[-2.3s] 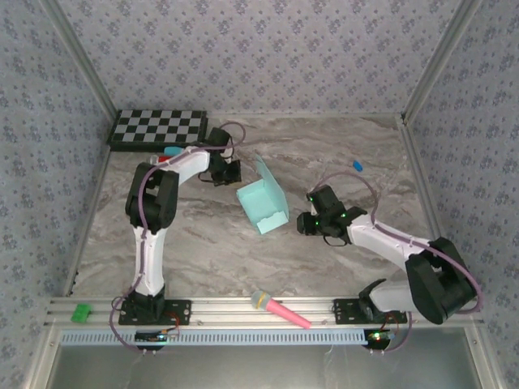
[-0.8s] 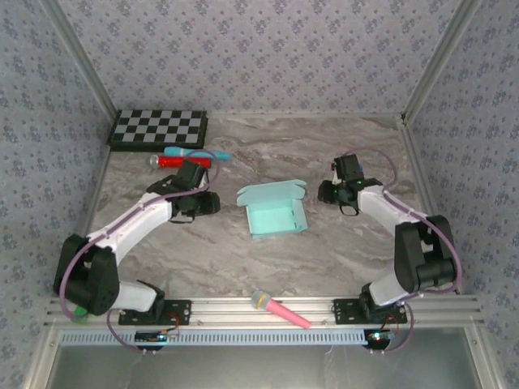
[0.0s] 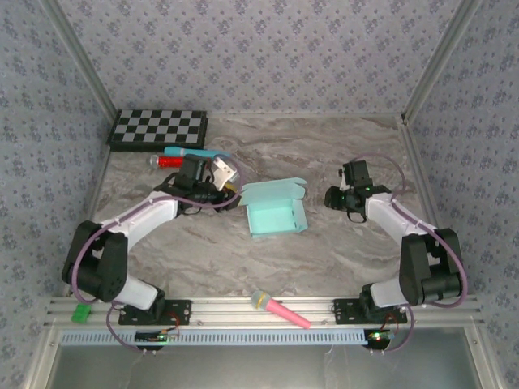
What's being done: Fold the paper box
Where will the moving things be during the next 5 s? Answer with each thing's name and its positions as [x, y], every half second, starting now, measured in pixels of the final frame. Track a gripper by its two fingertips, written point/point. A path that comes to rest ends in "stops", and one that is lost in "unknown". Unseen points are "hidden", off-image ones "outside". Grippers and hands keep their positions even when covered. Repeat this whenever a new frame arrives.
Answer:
robot's right gripper: [330, 200]/[339, 202] [327, 202]/[336, 204] [322, 205]/[331, 207] [314, 204]/[323, 205] [305, 204]/[315, 206] [297, 208]/[306, 210] [298, 213]/[307, 213] [299, 214]/[309, 214] stops

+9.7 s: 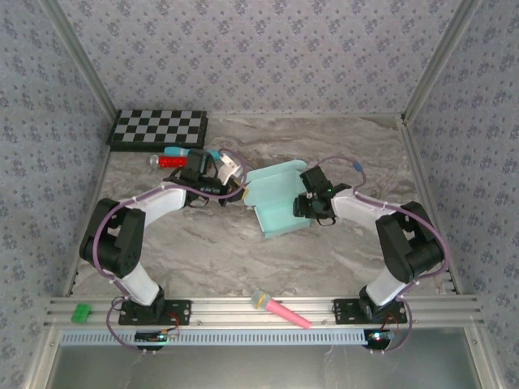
robot's left gripper: [247, 191]/[247, 191] [247, 191]/[247, 191] [248, 184]/[248, 184] [241, 175]/[251, 185] [217, 162]/[232, 175] [176, 170]/[196, 172] [174, 173]/[194, 174] [176, 175]/[196, 176] stops
robot's right gripper: [299, 210]/[313, 211] [302, 211]/[316, 213] [316, 197]/[333, 201] [332, 197]/[348, 202] [348, 172]/[361, 175] [351, 158]/[361, 159] [349, 159]/[359, 161] [346, 165]/[355, 166] [348, 164]/[354, 165] [350, 165]/[353, 165] [349, 169]/[353, 169]

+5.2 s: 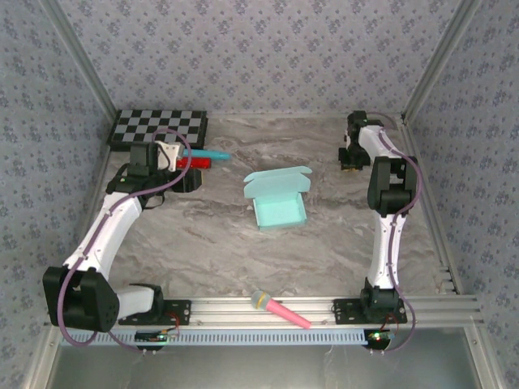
small blue item: hidden hidden [355, 166] [354, 166] [354, 168] [346, 182] [337, 196] [324, 208] [295, 209] [284, 214] [283, 220]
robot's right gripper: [347, 170]/[352, 170] [343, 171]/[351, 172] [344, 166]/[353, 166] [344, 165]/[351, 165] [349, 164]/[349, 164] [352, 168]/[352, 168] [357, 177]/[357, 177] [323, 199]/[323, 199] [292, 200]/[293, 200] [283, 207]/[283, 207] [278, 204]/[287, 201]

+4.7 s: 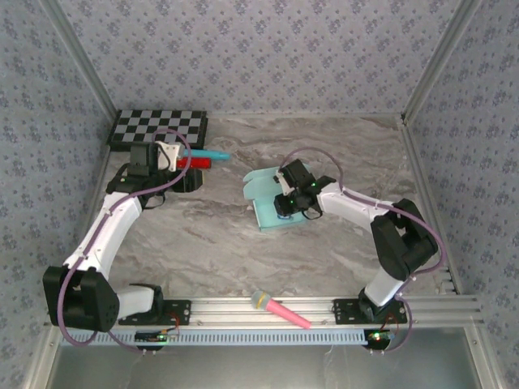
mint green paper box: [278, 196] [278, 196] [278, 196] [278, 196] [279, 198] [279, 198] [278, 197] [277, 193] [276, 182] [273, 177] [272, 177]
small blue item: [284, 216] [283, 223] [283, 223] [283, 223] [283, 223] [283, 223] [283, 223] [282, 219] [279, 206] [275, 199] [273, 198]
robot's left gripper: [180, 177]/[199, 177] [181, 178]/[200, 178] [209, 178]/[225, 182] [230, 186]/[243, 193] [239, 186]/[250, 193] [246, 190]/[251, 193] [249, 189]/[252, 191] [250, 184]/[252, 185] [249, 172]/[251, 173] [248, 166]/[250, 167] [248, 165]/[251, 166]
robot's right gripper: [280, 207]/[285, 205] [279, 199]/[289, 195] [299, 182]/[310, 179] [315, 188]/[327, 185] [307, 188]/[317, 183] [303, 183]/[310, 179] [301, 184]/[304, 182] [302, 181]/[302, 181] [299, 171]/[299, 171] [296, 167]/[297, 167] [296, 167]/[297, 167]

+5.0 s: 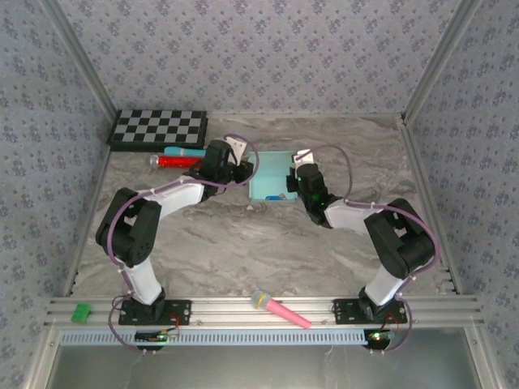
mint green paper box: [272, 177] [272, 179] [272, 180] [272, 182] [272, 182] [271, 183] [271, 182] [270, 183] [270, 185] stops
small blue item: [273, 198] [274, 200] [274, 202] [273, 204] [271, 204] [268, 204] [268, 204] [268, 205] stops
robot's left gripper: [248, 165]/[251, 166] [248, 167]/[252, 168] [246, 171]/[252, 172] [248, 172]/[249, 173] [248, 170]/[252, 170] [247, 168]/[252, 169] [244, 172]/[251, 173] [247, 174]/[250, 174] [248, 176]/[253, 176] [248, 178]/[251, 179] [248, 180]/[251, 181]
robot's right gripper: [296, 167]/[297, 167] [293, 167]/[297, 167] [293, 169]/[298, 168] [293, 169]/[295, 169] [295, 173]/[295, 173] [295, 175]/[296, 175] [295, 175]/[296, 175] [295, 175]/[295, 175] [295, 177]/[295, 177] [294, 179]/[294, 179] [292, 181]/[293, 181]

